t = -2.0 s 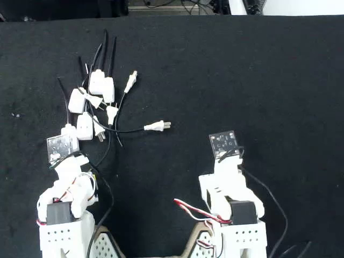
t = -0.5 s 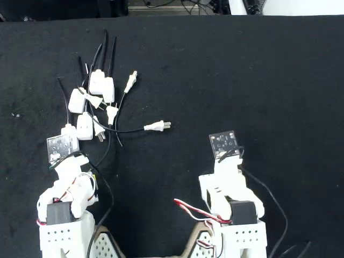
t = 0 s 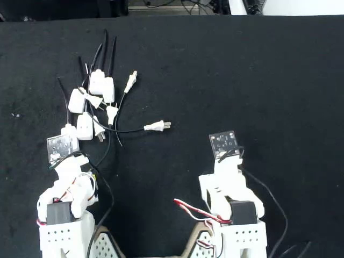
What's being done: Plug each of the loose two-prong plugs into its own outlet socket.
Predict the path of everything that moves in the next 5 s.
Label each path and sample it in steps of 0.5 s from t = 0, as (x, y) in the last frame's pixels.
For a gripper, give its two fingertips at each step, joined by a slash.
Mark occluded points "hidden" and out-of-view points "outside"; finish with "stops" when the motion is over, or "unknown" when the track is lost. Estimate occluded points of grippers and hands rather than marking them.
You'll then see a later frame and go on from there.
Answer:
white outlet socket: (70, 138) (70, 138) (70, 138) (70, 138) (70, 138) (70, 138) (70, 138) hidden hidden (100, 143) (103, 145)
white outlet socket: (85, 126) (85, 126) (85, 126) (85, 126) (85, 126) (85, 126) (89, 125) (111, 118) (128, 111) stops
white outlet socket: (77, 101) (77, 101) (77, 101) (77, 101) (77, 101) (77, 101) (77, 101) hidden (102, 94) stops
white outlet socket: (97, 82) (97, 82) (97, 82) (97, 82) (97, 82) (97, 82) (97, 82) (101, 80) (111, 74) stops
white outlet socket: (109, 90) (109, 90) (109, 90) (109, 90) (109, 90) (109, 90) (109, 90) (115, 87) (127, 79) stops
white two-prong plug: (156, 126) (156, 126) (156, 130) (156, 134) (156, 134) (156, 134) (156, 134) (158, 133) (161, 130) stops
white two-prong plug: (131, 82) (131, 82) (131, 82) (131, 82) (131, 82) (131, 82) (131, 82) (133, 80) (141, 75) stops
white two-prong plug: (95, 101) (95, 101) (95, 101) (95, 101) (95, 101) (95, 101) (96, 100) (101, 99) hidden (120, 88) (120, 88)
white two-prong plug: (112, 113) (112, 113) (112, 114) (111, 114) (111, 114) (111, 114) (112, 114) (121, 109) (142, 97) stops
white two-prong plug: (99, 128) (99, 128) (99, 128) (100, 128) (100, 128) (100, 128) (103, 127) (119, 120) (141, 107) stops
left gripper: (69, 173)/(74, 172) (77, 166)/(82, 166) (57, 150)/(63, 149) (31, 132)/(37, 131) (33, 128)/(39, 127) (42, 128)/(48, 127) (61, 128)/(67, 128) (95, 127)/(101, 128) (114, 126)/(120, 128) (90, 129)/(95, 130) (91, 131)/(97, 132)
right gripper: (214, 167)/(220, 166) (214, 159)/(219, 158) (215, 138)/(220, 137) (217, 113)/(222, 112) (205, 107)/(210, 106) (190, 106)/(195, 105) (182, 112)/(188, 110) (184, 116)/(189, 114) (189, 113)/(195, 112) stops

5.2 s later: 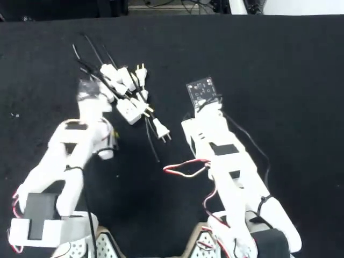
white outlet socket: (105, 146) (115, 152) (115, 152) (125, 149) (130, 147) stops
left gripper: (98, 133)/(104, 134) (112, 133)/(118, 134) (80, 122)/(85, 123) (107, 138)/(113, 140) (101, 122)/(107, 123) (95, 119)/(101, 119) (99, 125)/(105, 124) (101, 126)/(106, 125) (87, 142)/(99, 137) (79, 134)/(85, 135) (92, 141)/(98, 142)
right gripper: (190, 113)/(195, 112) (190, 113)/(195, 112) (190, 113)/(195, 112) (186, 117)/(191, 114) (186, 117)/(191, 114) (186, 117)/(191, 114) (186, 117)/(191, 114) (186, 117)/(191, 114) (186, 117)/(191, 114) (185, 117)/(190, 115) (174, 124)/(180, 121)

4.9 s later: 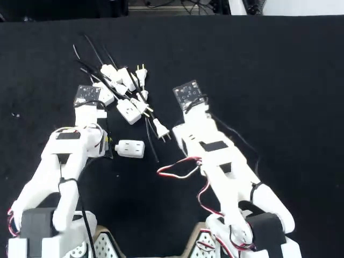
white outlet socket: (130, 149) (130, 149) (126, 150) (114, 156) (115, 156) (116, 156) (118, 157) stops
left gripper: (91, 139)/(97, 140) (90, 144)/(95, 145) (79, 141)/(85, 141) (83, 142)/(89, 142) (84, 142)/(89, 142) (84, 143)/(90, 143) (87, 144)/(93, 144) stops
right gripper: (181, 119)/(187, 117) (152, 137)/(157, 134) (141, 142)/(146, 138) (130, 150)/(135, 145) (142, 142)/(151, 135) (153, 134)/(167, 126) (152, 132)/(167, 123) (152, 132)/(164, 124) (168, 130)/(177, 124) (193, 130)/(203, 123) (210, 135)/(221, 123)

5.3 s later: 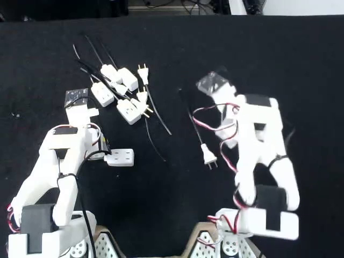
white two-prong plug: (209, 156) hidden hidden hidden hidden hidden hidden hidden (193, 164) (192, 162) (189, 160)
right gripper: (220, 139)/(232, 124) (212, 148)/(220, 131) (203, 157)/(208, 137) (198, 164)/(197, 144) (204, 163)/(195, 147) (203, 161)/(197, 151) (198, 166)/(196, 156) (197, 167)/(195, 157) (196, 168)/(194, 158) (195, 167)/(193, 157) (191, 165)/(191, 155)

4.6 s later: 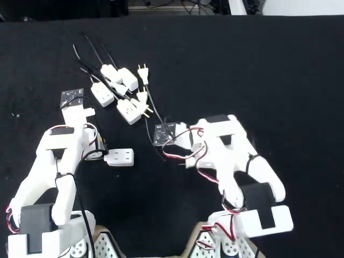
white two-prong plug: (192, 162) (189, 160) (148, 139) (142, 131) (138, 125) hidden (124, 143) (138, 134) hidden hidden hidden
left gripper: (87, 144)/(93, 144) (87, 144)/(93, 144) (87, 144)/(93, 144) (81, 141)/(96, 138) (79, 138)/(101, 133) (88, 133)/(111, 134) (90, 133)/(112, 133) (91, 133)/(113, 133) (91, 135)/(114, 135) (91, 137)/(114, 138) (91, 138)/(114, 139)
right gripper: (195, 167)/(193, 156) (190, 165)/(190, 155) (147, 145)/(151, 135) (141, 137)/(146, 128) (133, 133)/(140, 125) (120, 147)/(126, 139) (122, 148)/(128, 140) (136, 140)/(142, 132) (173, 156)/(179, 148) (164, 151)/(170, 143) (141, 155)/(147, 147)

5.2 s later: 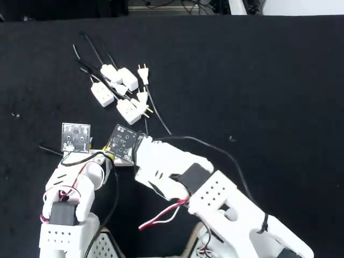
white two-prong plug: hidden hidden (127, 150) hidden (131, 148) hidden (135, 153) hidden (124, 155) stops
left gripper: (91, 138)/(114, 139) (92, 139)/(114, 141) (92, 140)/(115, 142) (95, 144)/(117, 150) (90, 140)/(113, 141) (86, 142)/(109, 142) (90, 142)/(113, 145) (90, 139)/(113, 141) stops
right gripper: (128, 160)/(133, 151) (127, 158)/(133, 149) (126, 156)/(132, 148) (123, 159)/(130, 151) (133, 155)/(139, 146) (137, 157)/(141, 148) (130, 159)/(135, 150) (123, 162)/(129, 153) stops

